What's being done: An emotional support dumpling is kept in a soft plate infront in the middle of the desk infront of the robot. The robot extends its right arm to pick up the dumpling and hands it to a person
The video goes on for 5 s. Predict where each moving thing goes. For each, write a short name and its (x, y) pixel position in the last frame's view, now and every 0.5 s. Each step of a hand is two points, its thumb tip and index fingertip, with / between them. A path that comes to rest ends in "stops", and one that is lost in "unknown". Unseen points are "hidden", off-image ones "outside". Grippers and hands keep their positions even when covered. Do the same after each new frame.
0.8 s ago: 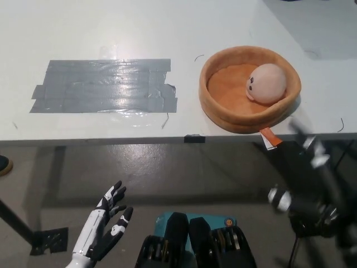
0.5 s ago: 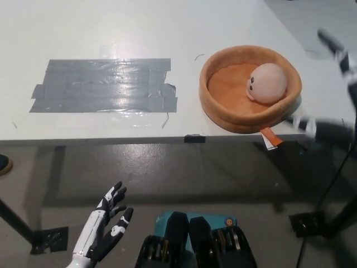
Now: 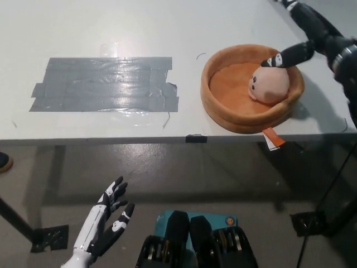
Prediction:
pink plush dumpling: (268, 84) (268, 84) (268, 84) (269, 84) (269, 84) (268, 74) (261, 30) (239, 1) (213, 5) (195, 14) (185, 17)
left robot hand: (133, 204)/(122, 177) (134, 200)/(123, 173) (134, 196)/(123, 169) (135, 195)/(123, 168) (135, 194)/(124, 166) (136, 191)/(125, 164) (137, 183)/(126, 156) (138, 178)/(127, 150) (138, 178)/(127, 150) (139, 176)/(128, 149) (140, 173)/(129, 146)
right robot hand: (261, 64)/(271, 0) (255, 81)/(259, 24) (252, 98)/(250, 47) (260, 110)/(255, 61) (261, 102)/(261, 66) (259, 86)/(265, 56) (251, 35)/(258, 21) (226, 1)/(235, 0) (198, 9)/(208, 0) (184, 30)/(193, 0) (182, 45)/(195, 0)
human hand: outside outside outside outside outside outside (167, 6)/(182, 42) (167, 12)/(183, 50) (166, 18)/(185, 56) (169, 11)/(183, 48) (168, 2)/(175, 35)

